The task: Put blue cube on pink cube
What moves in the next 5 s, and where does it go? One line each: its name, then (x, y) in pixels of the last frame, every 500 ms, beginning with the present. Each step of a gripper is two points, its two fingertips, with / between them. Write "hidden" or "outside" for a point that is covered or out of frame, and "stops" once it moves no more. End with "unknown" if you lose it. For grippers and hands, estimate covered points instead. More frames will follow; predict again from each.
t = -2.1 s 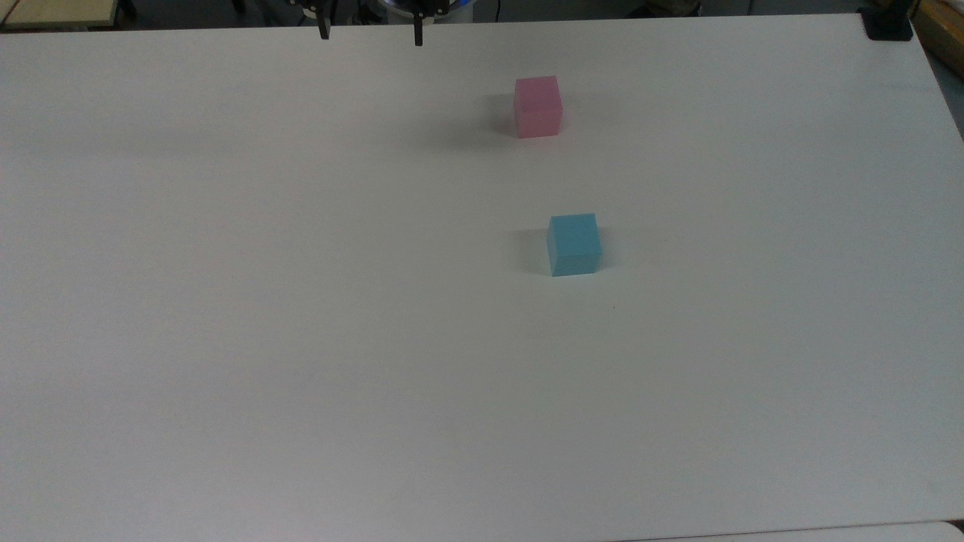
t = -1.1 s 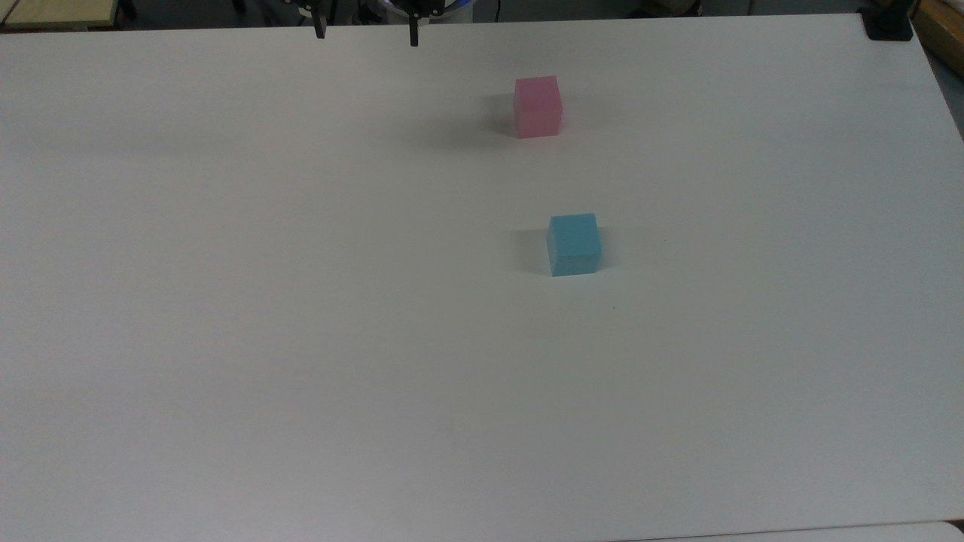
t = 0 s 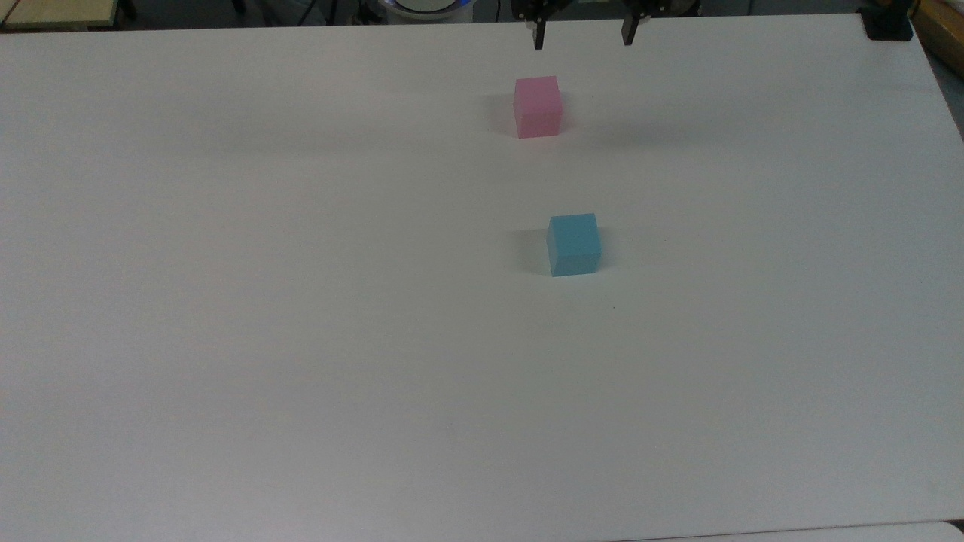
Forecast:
blue cube: (574, 244) (574, 244) (574, 244) (574, 244) (574, 244) (573, 244) (571, 246) (574, 185) (583, 152) (577, 73) (574, 22)
black two-finger gripper: (538, 48)/(628, 44) (562, 142)/(647, 137) (567, 195)/(645, 191) (551, 223)/(623, 219) (542, 235)/(612, 232) (543, 243)/(604, 239) (545, 248)/(597, 237) (545, 188)/(606, 173) (553, 156)/(617, 138) (546, 77)/(610, 57) (545, 25)/(607, 7)

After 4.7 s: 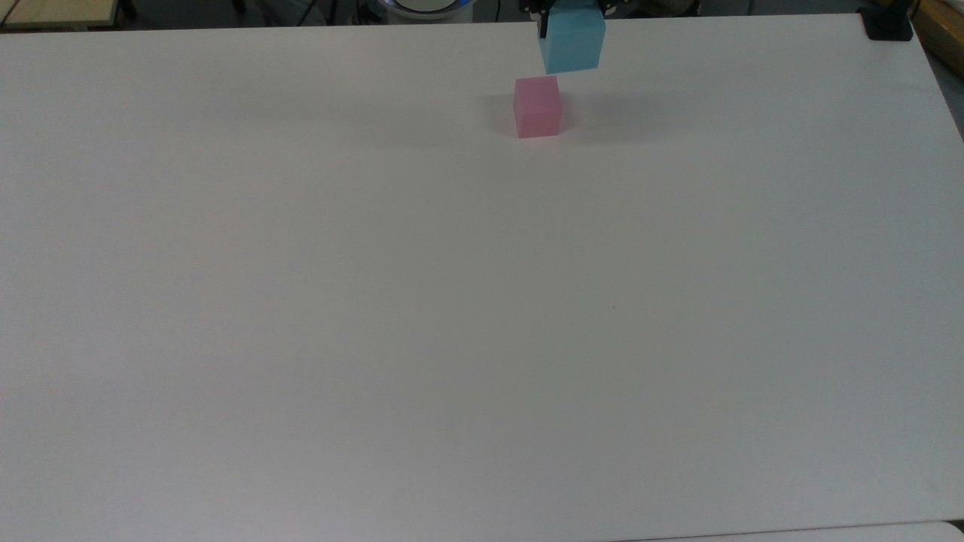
blue cube: (572, 33) (575, 14) (563, 42) (554, 61) (549, 72) (545, 77) stops
black two-finger gripper: (542, 38)/(605, 17) (547, 17)/(608, 0) (536, 47)/(591, 32) (528, 65)/(579, 52) (526, 76)/(574, 63) (516, 81)/(572, 75) (506, 80)/(573, 78) (515, 54)/(586, 51) outside outside (400, 69)/(491, 71)

